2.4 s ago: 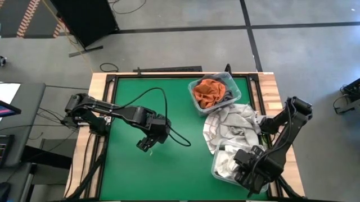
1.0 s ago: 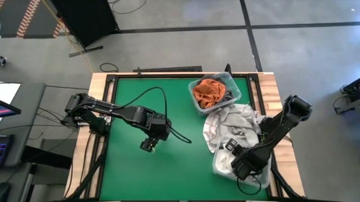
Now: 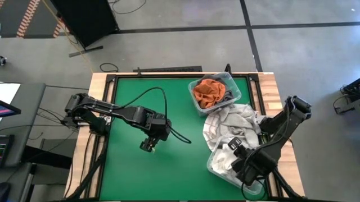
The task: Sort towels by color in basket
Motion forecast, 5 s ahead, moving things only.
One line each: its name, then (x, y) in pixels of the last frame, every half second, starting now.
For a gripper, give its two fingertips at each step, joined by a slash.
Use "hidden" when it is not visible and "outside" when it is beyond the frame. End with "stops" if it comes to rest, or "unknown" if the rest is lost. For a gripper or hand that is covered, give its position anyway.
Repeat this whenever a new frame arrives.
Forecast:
clear plastic basket: (238, 165) (238, 165) (238, 165) (239, 167) (242, 170) (246, 174) stops
plain white towel: (226, 159) (226, 159) (226, 159) (227, 162) (228, 167) (232, 172) stops
robot's left gripper: (162, 132)/(157, 142) (170, 135)/(164, 145) (167, 138)/(161, 147) (166, 139)/(160, 148) (166, 139)/(160, 148) (166, 139)/(160, 148) (176, 139)/(170, 149) (195, 137)/(189, 147) (209, 134)/(205, 143) (217, 138)/(214, 148) (215, 141)/(215, 142)
robot's right gripper: (239, 156)/(236, 153) (238, 155)/(238, 150) (237, 148)/(240, 141) (238, 144)/(241, 137) (239, 148)/(240, 145) (240, 156)/(240, 152) (235, 158)/(236, 147) (222, 156)/(225, 143) (203, 154)/(207, 140) (198, 150)/(202, 137) (198, 151)/(202, 137)

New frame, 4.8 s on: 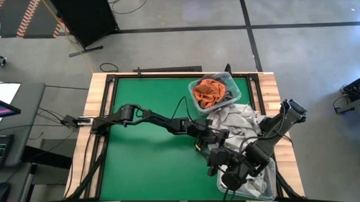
light grey towel: (235, 131) (230, 130) (209, 124) (162, 125) (161, 128) (162, 129) (167, 131) (172, 134) (183, 140) (198, 148) (213, 157)
robot's left gripper: (218, 139)/(216, 144) (207, 134)/(207, 134) (181, 109)/(181, 109) (153, 101)/(153, 101) (165, 119)/(165, 119) (164, 123)/(162, 132) (168, 129)/(165, 140) (170, 136)/(169, 137) (183, 136)/(183, 137) (194, 143)/(194, 144) (214, 146)/(214, 148)
robot's right gripper: (198, 151)/(202, 137) (198, 151)/(202, 138) (199, 152)/(203, 139) (199, 151)/(202, 138) (198, 151)/(202, 138) (198, 151)/(202, 138) (198, 151)/(202, 138) (199, 152)/(203, 139) (214, 181)/(215, 166) (241, 185)/(242, 171) (249, 178)/(253, 165)

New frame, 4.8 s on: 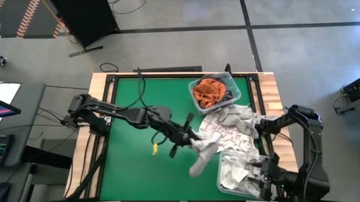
light grey towel: (205, 151) (222, 163) (230, 169) (231, 172) (231, 173) (232, 174) (233, 173) (233, 172) (234, 170) (236, 170) (237, 170)
robot's left gripper: (203, 143)/(203, 145) (224, 153)/(224, 154) (229, 164)/(228, 165) (230, 164)/(227, 168) (233, 161)/(226, 170) (233, 161)/(226, 169) (232, 160)/(226, 169) (231, 160)/(224, 168) (211, 134)/(205, 142) (188, 110)/(185, 121) (182, 115)/(178, 125)
robot's right gripper: (248, 178)/(252, 165) (253, 179)/(258, 167) (258, 180)/(263, 169) (254, 179)/(259, 167) (241, 174)/(244, 161) (227, 174)/(230, 160) (226, 172)/(230, 159) (235, 170)/(238, 162) (248, 174)/(249, 172) (252, 176)/(253, 175) (245, 175)/(247, 175)

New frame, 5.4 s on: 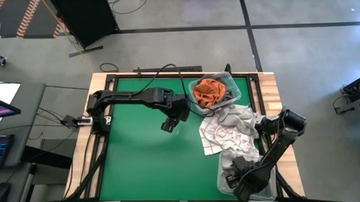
robot's left gripper: (181, 113)/(178, 122) (181, 112)/(178, 121) (181, 112)/(177, 121) (185, 119)/(180, 127) (184, 120)/(179, 127) (182, 122)/(178, 129) (185, 122)/(181, 129) (189, 126)/(184, 133) (192, 128)/(186, 135) (200, 127)/(194, 134) (194, 135)/(188, 141)
robot's right gripper: (241, 175)/(243, 174) (240, 180)/(244, 178) (242, 182)/(250, 176) (240, 179)/(248, 173) (228, 172)/(235, 166) (225, 167)/(232, 161) (234, 174)/(234, 174) (236, 177)/(237, 176) (231, 174)/(236, 168) (226, 170)/(231, 160) (226, 139)/(234, 131)

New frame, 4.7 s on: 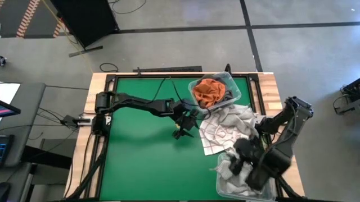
light grey towel: (238, 118) (238, 119) (238, 119) (238, 120) (228, 119) (219, 124) (231, 150) (239, 167) (240, 170) (241, 173) (241, 173)
robot's left gripper: (199, 129)/(194, 137) (193, 134)/(187, 140) (190, 127)/(184, 134) (179, 135)/(174, 142) (174, 141)/(170, 149) (174, 147)/(170, 156) (175, 145)/(171, 154) (175, 142)/(172, 151) stops
robot's right gripper: (227, 155)/(233, 146) (229, 132)/(236, 124) (235, 122)/(242, 115) (232, 123)/(236, 119) (222, 116)/(222, 116) (219, 125)/(220, 125) (242, 155)/(242, 154) (248, 170)/(249, 170) (241, 176)/(242, 176) (234, 177)/(234, 177) (233, 176)/(236, 172)

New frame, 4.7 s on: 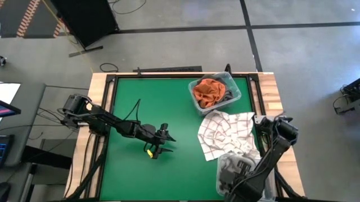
white towel with red checks: (227, 135) (227, 135) (227, 135) (227, 135) (227, 135) (227, 135) (227, 135) (226, 136) (218, 139) (216, 140) (219, 144)
robot's right gripper: (232, 178)/(232, 177) (233, 177)/(237, 169) (231, 151)/(237, 142) (222, 128)/(229, 120) (218, 130)/(225, 125) (217, 130)/(227, 124) (217, 133)/(227, 127) (218, 134)/(224, 131) (211, 134)/(212, 133) (209, 137)/(209, 136) (240, 164)/(240, 163)

